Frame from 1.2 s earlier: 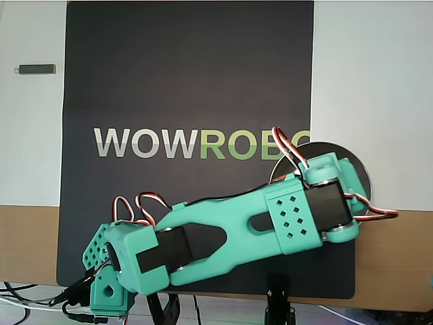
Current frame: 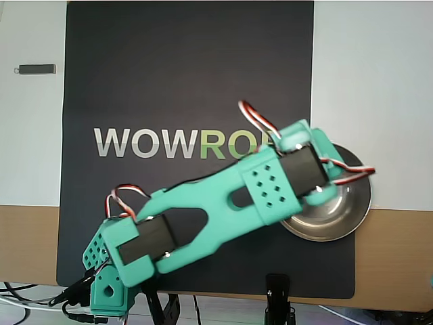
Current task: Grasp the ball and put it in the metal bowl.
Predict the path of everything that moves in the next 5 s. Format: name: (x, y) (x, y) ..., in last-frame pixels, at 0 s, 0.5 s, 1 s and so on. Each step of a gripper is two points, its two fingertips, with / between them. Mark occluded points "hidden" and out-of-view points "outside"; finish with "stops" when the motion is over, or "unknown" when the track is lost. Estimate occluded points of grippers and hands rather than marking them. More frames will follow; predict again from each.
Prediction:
teal robot gripper: (302, 167)/(284, 177) (233, 123)/(219, 133) (160, 100)/(149, 110) (118, 95)/(108, 106) (106, 91)/(101, 101) (105, 84)/(103, 91) (111, 86)/(111, 91) (115, 86)/(116, 91) (120, 94)/(121, 99) (124, 106)/(125, 111) (124, 106)/(125, 111)

